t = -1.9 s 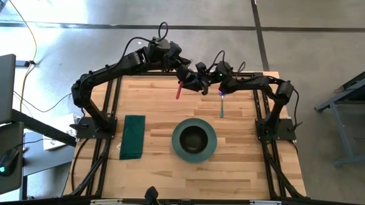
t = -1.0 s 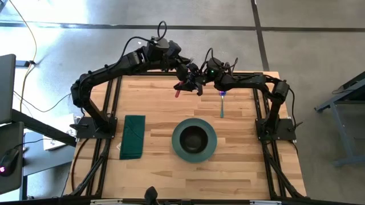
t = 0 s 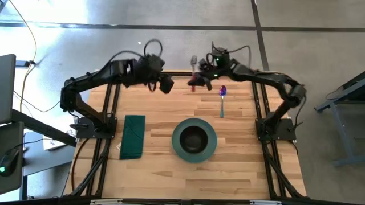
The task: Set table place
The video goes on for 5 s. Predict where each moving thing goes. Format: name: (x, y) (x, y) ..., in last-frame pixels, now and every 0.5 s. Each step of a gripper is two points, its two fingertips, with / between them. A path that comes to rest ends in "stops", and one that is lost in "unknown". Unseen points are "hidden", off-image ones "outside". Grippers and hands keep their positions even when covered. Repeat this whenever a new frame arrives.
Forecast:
fork with red handle: (193, 73) (232, 80) (229, 120) (230, 139) (230, 141) (230, 142) (229, 142) (227, 146) stops
robot's left gripper: (163, 70)/(171, 77) (159, 78)/(168, 84) (159, 80)/(166, 88) stops
robot's right gripper: (188, 84)/(188, 84) (229, 94)/(229, 94) (223, 128)/(223, 128) (223, 148)/(223, 148) (223, 149)/(223, 149) (224, 150)/(224, 150) (222, 151)/(222, 151) stops

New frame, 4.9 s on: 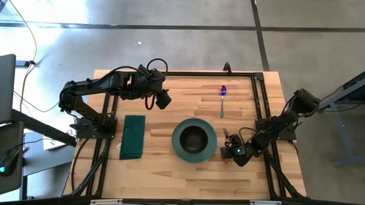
robot's right gripper: (222, 153)/(223, 153) (222, 154)/(223, 153) (222, 154)/(223, 154) (222, 154)/(223, 154) (222, 154)/(223, 153) (221, 154)/(224, 154) (227, 152)/(231, 151) (225, 142)/(226, 142) (220, 137)/(220, 137) (215, 139)/(215, 139) (216, 134)/(216, 134)

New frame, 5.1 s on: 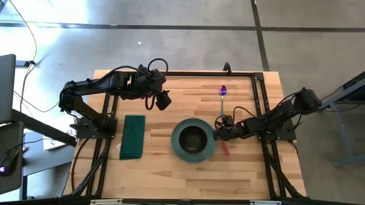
purple spoon with teal handle: (222, 101) (222, 101) (222, 101) (222, 101) (222, 101) (222, 101) (222, 101) (222, 101) (221, 100) (221, 99) (221, 91)
robot's left gripper: (162, 82)/(169, 91) (162, 82)/(169, 91) (163, 79)/(170, 88) (174, 83)/(179, 92) (159, 85)/(165, 94) (155, 82)/(163, 91) (155, 82)/(164, 89) (155, 81)/(164, 88) (155, 80)/(164, 87) (157, 80)/(166, 86) (178, 83)/(187, 89)
robot's right gripper: (216, 132)/(216, 132) (220, 129)/(220, 129) (232, 137)/(232, 137) (232, 120)/(232, 120) (224, 97)/(224, 97) (226, 90)/(229, 89) (226, 89)/(229, 88) (222, 90)/(224, 90) (222, 91)/(223, 90) (221, 87)/(221, 87) (226, 69)/(226, 69)

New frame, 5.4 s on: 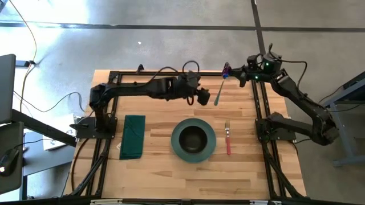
purple spoon with teal handle: (222, 85) (218, 84) (218, 85) (218, 85) (217, 85) (216, 86) (215, 86) (214, 87) (214, 87) stops
robot's left gripper: (201, 85)/(208, 91) (207, 87)/(213, 92) (210, 92)/(216, 98) (212, 91)/(217, 96) (215, 93)/(216, 94) (214, 93)/(216, 96) (215, 96)/(215, 96) stops
robot's right gripper: (228, 70)/(228, 70) (225, 69)/(225, 69) (224, 71)/(224, 71) (224, 71)/(224, 71) (224, 71)/(224, 71) (222, 71)/(222, 71) (222, 72)/(222, 72) (223, 72)/(223, 72) (223, 73)/(223, 73) (222, 76)/(222, 76) (222, 79)/(222, 79)

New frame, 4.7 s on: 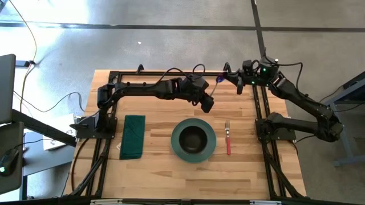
purple spoon with teal handle: (214, 89) (214, 90) (214, 91) (214, 90) (213, 89) (208, 90) (191, 110) (179, 133) (180, 140) (183, 139) (183, 141)
robot's left gripper: (213, 97)/(213, 97) (213, 97)/(213, 97) (212, 97)/(212, 97) (212, 97)/(212, 97) (214, 95)/(214, 95) (207, 96)/(207, 96) (185, 114)/(185, 114) (166, 141)/(166, 141) (169, 146)/(169, 146) (175, 151)/(175, 151) (175, 146)/(175, 146)
robot's right gripper: (222, 78)/(222, 78) (221, 79)/(221, 79) (221, 80)/(221, 80) (221, 79)/(221, 79) (221, 81)/(222, 79) (229, 76)/(231, 72) (237, 73)/(240, 69) (236, 77)/(239, 75) (233, 86)/(235, 83) stops

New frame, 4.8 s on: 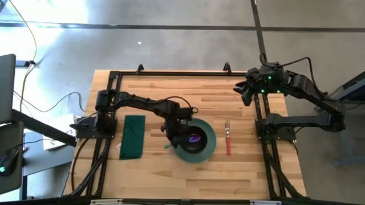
robot's left gripper: (176, 148)/(176, 148) (174, 147)/(174, 147) (174, 146)/(174, 147) (176, 145)/(179, 147) (183, 122)/(185, 127) (171, 103)/(172, 104) (163, 112)/(163, 112) (150, 110)/(150, 110) (146, 113)/(146, 113) (145, 111)/(145, 111) (144, 109)/(144, 109)
robot's right gripper: (233, 89)/(235, 86) (233, 89)/(235, 86) (233, 89)/(235, 86) (233, 89)/(235, 86) (235, 89)/(236, 86) (262, 91)/(262, 91) (263, 104)/(263, 104) (240, 101)/(240, 101) (238, 103)/(238, 103) (230, 107)/(230, 107) (230, 108)/(230, 108)

